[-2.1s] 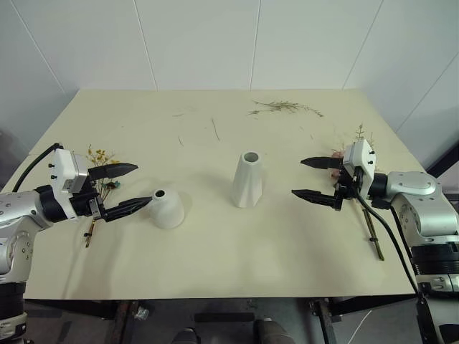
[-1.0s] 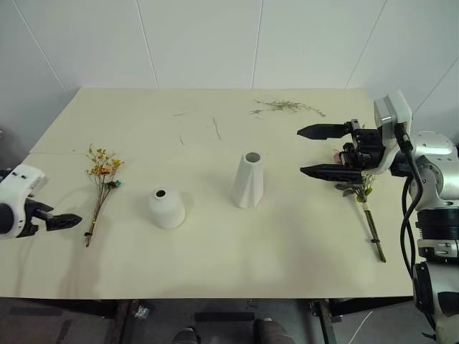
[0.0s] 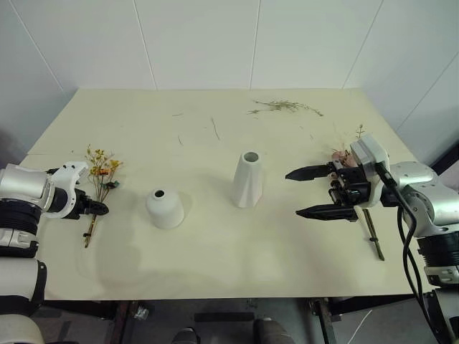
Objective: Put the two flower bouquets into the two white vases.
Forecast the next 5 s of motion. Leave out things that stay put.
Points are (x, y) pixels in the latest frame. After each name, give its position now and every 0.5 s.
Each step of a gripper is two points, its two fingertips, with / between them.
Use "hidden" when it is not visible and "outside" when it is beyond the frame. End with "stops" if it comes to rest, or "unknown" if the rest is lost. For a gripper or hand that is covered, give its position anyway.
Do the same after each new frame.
yellow dried flower bouquet: (100, 185) (93, 188) (90, 136) (92, 64) (108, 82) (117, 91) (120, 89) (121, 95) (125, 106) stops
left gripper: (109, 209)/(107, 212) (91, 213)/(89, 216) (103, 173)/(102, 176) (128, 124)/(130, 128) (143, 142)/(145, 147) (151, 152)/(153, 156) (152, 153)/(153, 157) (154, 156)/(156, 161) (155, 163)/(157, 167) stops
right gripper: (285, 177)/(296, 212) (286, 174)/(298, 213) (285, 164)/(291, 202) (285, 160)/(287, 196) (284, 157)/(284, 192) (282, 156)/(281, 191) (281, 156)/(279, 191) (281, 157)/(278, 191) (280, 158)/(277, 192) (280, 158)/(275, 191) (279, 158)/(273, 191)

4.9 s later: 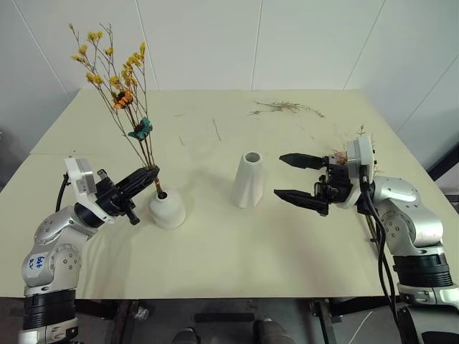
yellow dried flower bouquet: (128, 109) (128, 102) (129, 113) (130, 127) (124, 153) (123, 153) (120, 154) (122, 153) (120, 154) (114, 156) (114, 156)
pink rose bouquet: (357, 176) (357, 176) (357, 176) (357, 176) (357, 176) (357, 176) (357, 176) (357, 176) (352, 176) (316, 106) (336, 38)
left gripper: (158, 166)/(159, 170) (157, 162)/(158, 166) (157, 169)/(158, 173) (157, 176)/(158, 180) (145, 186)/(156, 205) (132, 204)/(137, 229) (139, 181)/(142, 210) (127, 153)/(133, 182) (130, 153)/(138, 183) (134, 167)/(142, 193) (146, 157)/(153, 182)
right gripper: (279, 158)/(273, 191) (277, 158)/(271, 191) (275, 158)/(270, 191) (275, 158)/(269, 191) (285, 157)/(278, 187) (329, 156)/(318, 176) (356, 192)/(355, 198) (349, 204)/(347, 209) (353, 205)/(351, 209) (305, 149)/(303, 153) (300, 89)/(297, 93)

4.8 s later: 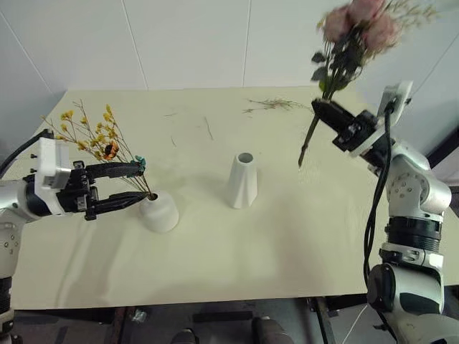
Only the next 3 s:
pink rose bouquet: (348, 49) (318, 23) (290, 34) (280, 55) (273, 86) (267, 105) (263, 107)
left gripper: (143, 167)/(150, 193) (149, 143)/(158, 165) (158, 157)/(166, 178) (158, 158)/(166, 181) (156, 160)/(165, 182) (145, 167)/(153, 190) (137, 173)/(144, 197)
right gripper: (315, 100)/(312, 104) (279, 72)/(275, 77) (253, 84)/(249, 89) (248, 105)/(244, 110) (250, 124)/(239, 132) (269, 142)/(259, 165) (280, 154)/(277, 185)

